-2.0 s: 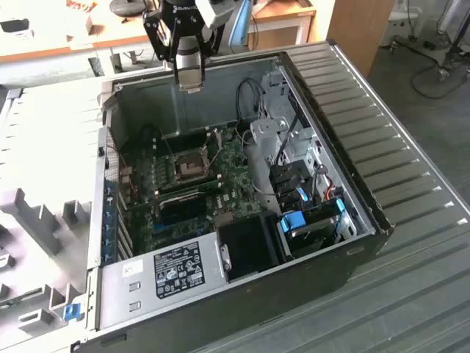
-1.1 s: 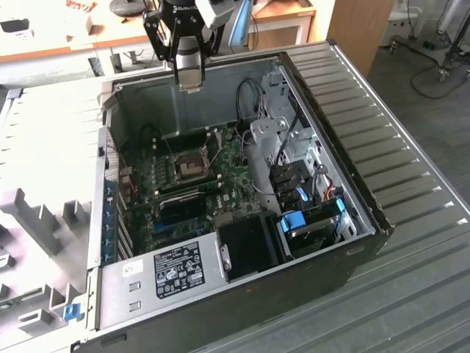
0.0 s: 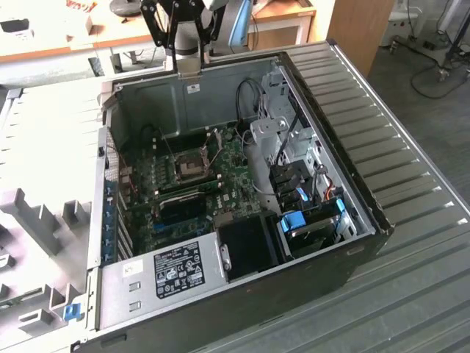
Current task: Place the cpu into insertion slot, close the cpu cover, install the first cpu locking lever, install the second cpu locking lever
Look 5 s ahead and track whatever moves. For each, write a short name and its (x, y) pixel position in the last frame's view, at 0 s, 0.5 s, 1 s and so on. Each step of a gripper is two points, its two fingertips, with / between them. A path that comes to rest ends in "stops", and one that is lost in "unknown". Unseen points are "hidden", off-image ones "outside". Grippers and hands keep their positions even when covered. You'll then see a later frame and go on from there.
square silver CPU chip: (189, 68) (186, 78) (183, 88) (182, 90) (182, 91) (182, 92) (183, 95) (183, 97) stops
black two-finger gripper: (175, 71)/(203, 68) (173, 81)/(199, 79) (170, 92)/(197, 89) (170, 94)/(196, 90) (170, 94)/(195, 91) (170, 95)/(195, 92) (170, 98)/(196, 95) (171, 100)/(196, 97) stops

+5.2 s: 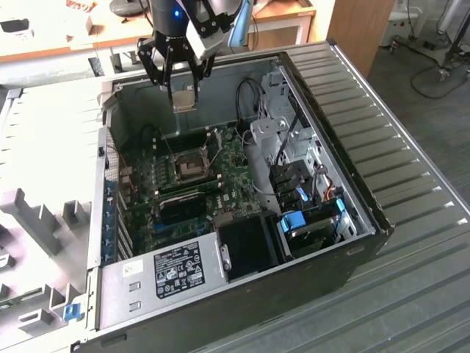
square silver CPU chip: (184, 101) (184, 103) (184, 104) (184, 105) (184, 107) (184, 108) (185, 109) (185, 110) stops
black two-finger gripper: (172, 104)/(197, 101) (172, 106)/(197, 102) (172, 107)/(197, 103) (172, 108)/(197, 105) (173, 110)/(197, 106) (173, 111)/(197, 108) (173, 112)/(197, 109) (173, 113)/(197, 110) stops

